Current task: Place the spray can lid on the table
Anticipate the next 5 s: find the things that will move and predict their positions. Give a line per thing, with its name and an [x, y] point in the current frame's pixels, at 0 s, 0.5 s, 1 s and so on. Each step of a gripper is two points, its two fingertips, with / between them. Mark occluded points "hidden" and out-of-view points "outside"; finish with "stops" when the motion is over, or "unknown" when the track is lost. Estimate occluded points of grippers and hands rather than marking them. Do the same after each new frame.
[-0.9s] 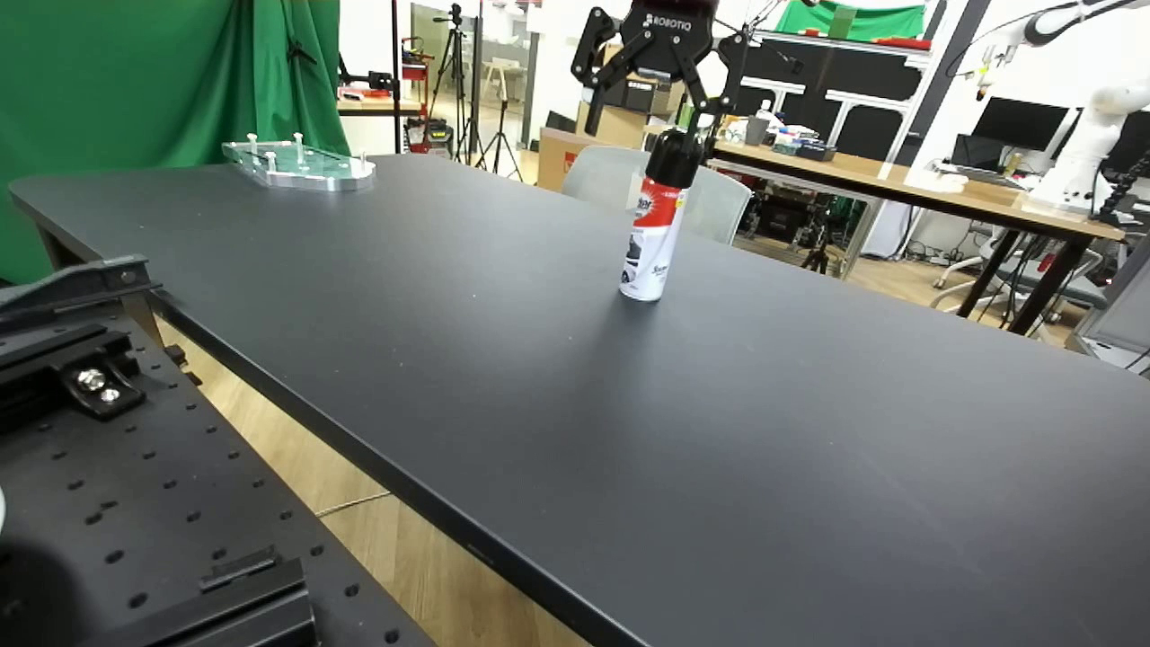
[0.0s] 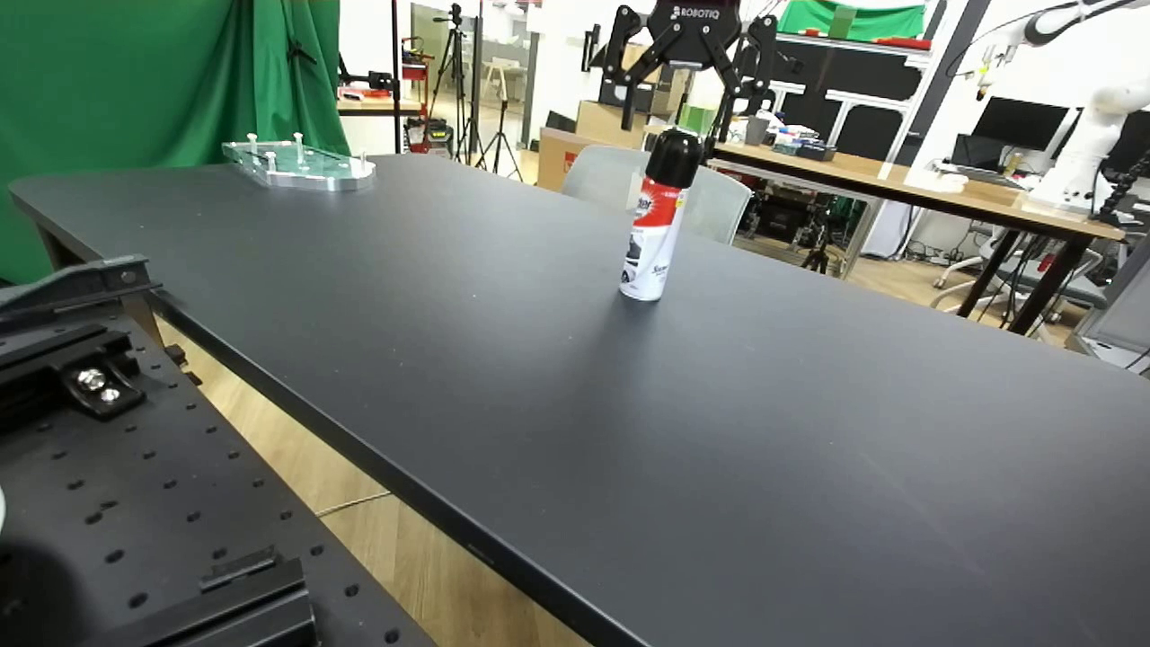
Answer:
black spray can lid: [674, 158] [674, 158] [674, 158] [674, 158] [674, 158] [675, 154] [679, 139] [668, 113] [622, 137] [586, 200] [564, 232]
gripper: [717, 144]/[630, 133] [717, 146]/[632, 135] [708, 140]/[631, 127] [719, 141]/[642, 127] [719, 151]/[641, 135] [698, 162]/[643, 150] [708, 142]/[658, 134] [694, 111]/[644, 106] [645, 141]/[598, 137] [607, 204]/[563, 199] [585, 233]/[544, 228]

